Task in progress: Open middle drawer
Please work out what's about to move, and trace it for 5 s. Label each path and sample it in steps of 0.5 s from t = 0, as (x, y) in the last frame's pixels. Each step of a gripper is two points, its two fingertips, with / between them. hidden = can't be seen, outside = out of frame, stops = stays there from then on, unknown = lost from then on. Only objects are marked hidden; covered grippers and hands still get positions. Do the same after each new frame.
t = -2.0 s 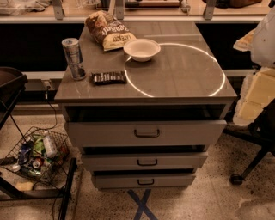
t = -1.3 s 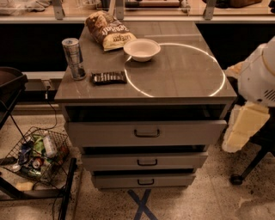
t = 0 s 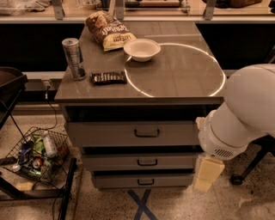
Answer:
robot gripper: (197, 119)/(199, 189) (199, 138)/(206, 205) (201, 156)/(214, 218) (194, 163)/(211, 218) (188, 168)/(206, 218) (172, 166)/(186, 216) (161, 164)/(174, 210) (155, 162)/(169, 208) (149, 162)/(163, 207) (145, 162)/(158, 206) (145, 160)/(156, 203)

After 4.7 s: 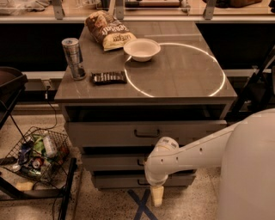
grey drawer with black handle: (145, 160) (145, 160) (145, 160) (145, 162) (145, 166) (145, 166) (145, 167) stops
robot gripper: (144, 162)/(157, 206) (145, 160)/(156, 202) (146, 158)/(156, 197) (148, 164)/(154, 186) (150, 171)/(153, 178) (151, 172)/(152, 177) (152, 174)/(153, 178) (153, 177)/(154, 181) (153, 178)/(154, 182) (155, 177)/(156, 181) (159, 176)/(161, 180)

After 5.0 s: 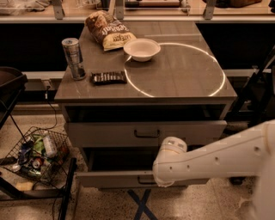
robot gripper: (159, 176)/(161, 180) (172, 163)/(174, 167) (179, 157)/(180, 162) (183, 158)/(184, 162) (184, 158)/(186, 162) (182, 158)/(183, 163) (180, 159)/(181, 163) (177, 161)/(179, 165) (175, 163)/(177, 168) (174, 167)/(175, 171) (170, 174)/(172, 178)

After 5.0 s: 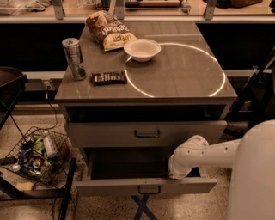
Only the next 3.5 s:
grey drawer with black handle: (146, 172) (146, 178) (147, 185) (147, 188) (148, 190) (148, 190) (148, 190) (148, 196)
robot gripper: (170, 174)/(172, 178) (170, 183)/(173, 188) (174, 193)/(177, 198) (179, 204)/(182, 209) (180, 208)/(183, 212) (179, 206)/(183, 212) (177, 203)/(184, 214) (174, 186)/(190, 218)

